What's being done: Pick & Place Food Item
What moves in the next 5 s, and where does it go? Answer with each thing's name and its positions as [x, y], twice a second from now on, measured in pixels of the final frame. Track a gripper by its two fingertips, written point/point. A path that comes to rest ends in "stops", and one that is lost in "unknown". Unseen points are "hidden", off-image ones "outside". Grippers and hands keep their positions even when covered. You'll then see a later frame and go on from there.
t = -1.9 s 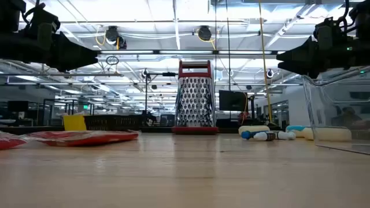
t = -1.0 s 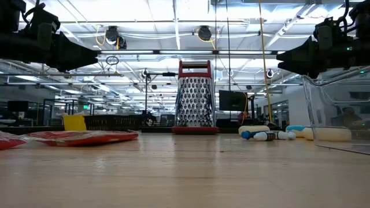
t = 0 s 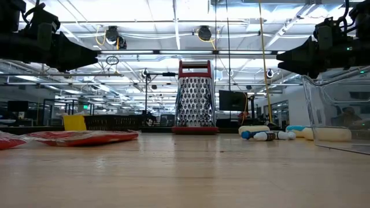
robot's right gripper: [279, 66]/[280, 71] [279, 66]/[280, 71] [279, 66]/[280, 71] [279, 66]/[280, 71] [279, 66]/[280, 71] [279, 66]/[280, 71] [279, 60]/[279, 69] [278, 52]/[279, 66] [279, 56]/[281, 68] [276, 68]/[284, 75] [297, 104]/[308, 102]

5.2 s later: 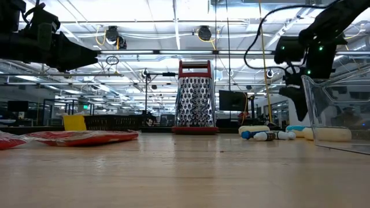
blue frosted donut: [300, 132] [300, 132] [300, 132] [289, 124] [266, 100] [252, 76] [248, 66] [245, 66] [233, 68] [221, 69] [221, 66]
robot's left gripper: [98, 60]/[98, 55] [98, 60]/[98, 55] [98, 60]/[98, 55] [98, 60]/[98, 55] [98, 60]/[98, 55] [98, 60]/[98, 54] [98, 50]/[98, 38] [97, 56]/[98, 41] [117, 58]/[120, 42] [172, 56]/[180, 45] [210, 59]/[220, 50]
robot's right gripper: [302, 112]/[313, 109] [305, 124]/[317, 120] [303, 125]/[313, 123] [290, 118]/[292, 117] [264, 91]/[265, 92] [248, 71]/[248, 72] [245, 65]/[245, 66] [244, 63]/[243, 64] [229, 68]/[228, 68] [222, 65]/[222, 64] [224, 64]/[224, 63]

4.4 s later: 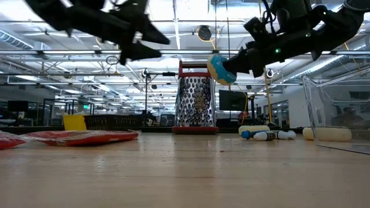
blue frosted donut: [221, 69] [221, 66] [221, 63] [219, 61] [208, 65] [175, 77] [138, 90] [101, 104] [91, 113] [89, 115] [88, 118]
robot's left gripper: [165, 54]/[173, 43] [208, 60]/[218, 50] [208, 60]/[219, 53] [214, 60]/[219, 55] [207, 60]/[207, 59] [159, 67]/[160, 67] [103, 81]/[104, 80] [94, 101]/[95, 101] [92, 109]/[93, 109] [89, 113]/[92, 113] [84, 114]/[97, 112]
robot's right gripper: [222, 66]/[222, 65] [224, 64]/[224, 63] [222, 58]/[223, 57] [222, 57]/[223, 56] [223, 56]/[225, 55] [235, 50]/[239, 50] stops

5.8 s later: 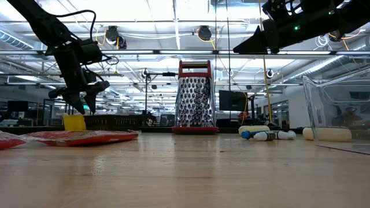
chocolate frosted donut: [327, 134] [327, 134] [327, 134] [327, 134] [324, 134] [321, 133] [276, 101] [251, 83] [240, 75] [229, 67] [225, 62]
robot's left gripper: [85, 114]/[95, 113] [106, 105]/[114, 102] [137, 52]/[141, 45] [144, 56]/[148, 50] [146, 60]/[149, 54] [145, 60]/[149, 55] [147, 59]/[150, 53] [161, 49]/[164, 41] [183, 46]/[185, 37] [199, 52]/[208, 40] [211, 63]/[223, 53]
robot's right gripper: [237, 49]/[240, 50] [239, 58]/[243, 58] [280, 95]/[289, 95] [325, 115]/[340, 112] [331, 126]/[347, 125] [320, 124]/[325, 124] [276, 102]/[278, 103] [237, 71]/[238, 73] [224, 65]/[225, 65] [226, 62]/[227, 61] [226, 57]/[226, 56]

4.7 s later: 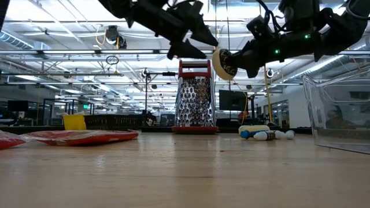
chocolate frosted donut: [225, 64] [224, 61] [223, 60] [201, 66] [164, 74] [127, 82] [108, 91] [102, 99] [95, 108] [93, 110] [92, 110]
robot's left gripper: [207, 56]/[218, 45] [211, 62]/[222, 52] [214, 57]/[221, 51] [207, 52]/[207, 52] [165, 44]/[166, 44] [122, 66]/[122, 66] [98, 97]/[98, 97] [95, 103]/[96, 103] [91, 105]/[97, 103] stops
robot's right gripper: [226, 60]/[227, 59] [225, 57]/[226, 56] [225, 57]/[226, 56] [226, 53]/[231, 53] [233, 54]/[238, 53] stops

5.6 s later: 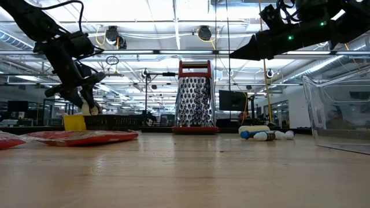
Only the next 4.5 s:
chocolate frosted donut: [91, 110] [87, 110] [84, 112] [81, 113] stops
white frosted donut: [254, 131] [254, 131] [254, 131] [254, 131] [254, 131] [254, 131] [253, 131] [250, 126] [239, 103] [230, 82]
robot's left gripper: [86, 109]/[94, 107] [78, 109]/[96, 104] [73, 99]/[90, 94] [109, 63]/[117, 52] [133, 31]/[136, 18] [141, 39]/[143, 28] [146, 53]/[149, 43] [146, 53]/[149, 43] [148, 54]/[152, 42] [169, 61]/[173, 46]
robot's right gripper: [233, 54]/[238, 53] [233, 54]/[238, 53] [233, 54]/[238, 53] [235, 62]/[240, 61] [250, 95]/[260, 96] [256, 117]/[268, 120] [256, 124]/[266, 127] [252, 119]/[256, 121] [242, 93]/[243, 93] [229, 68]/[229, 68]

